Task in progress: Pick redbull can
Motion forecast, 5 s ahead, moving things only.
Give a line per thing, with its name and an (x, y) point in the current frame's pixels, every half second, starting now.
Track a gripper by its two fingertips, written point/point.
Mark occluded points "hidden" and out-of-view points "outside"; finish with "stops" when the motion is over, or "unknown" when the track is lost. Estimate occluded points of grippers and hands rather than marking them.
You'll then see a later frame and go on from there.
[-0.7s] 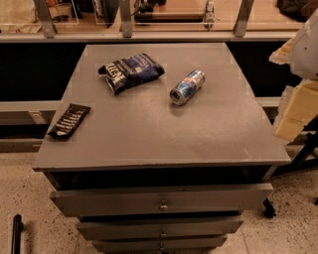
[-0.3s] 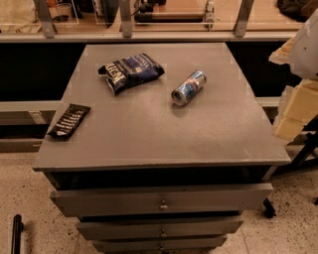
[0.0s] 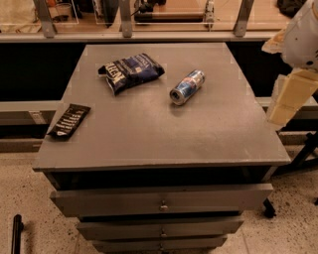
robot gripper: (262, 49)/(271, 128) (240, 27)/(258, 104) (206, 18)/(240, 86) (173, 20)/(220, 78) (148, 33)/(201, 84) (136, 49)/(189, 93) (137, 59)/(186, 100) (141, 65)/(187, 105) (147, 69)/(188, 106) (154, 77)/(187, 106) (159, 83)/(180, 102)

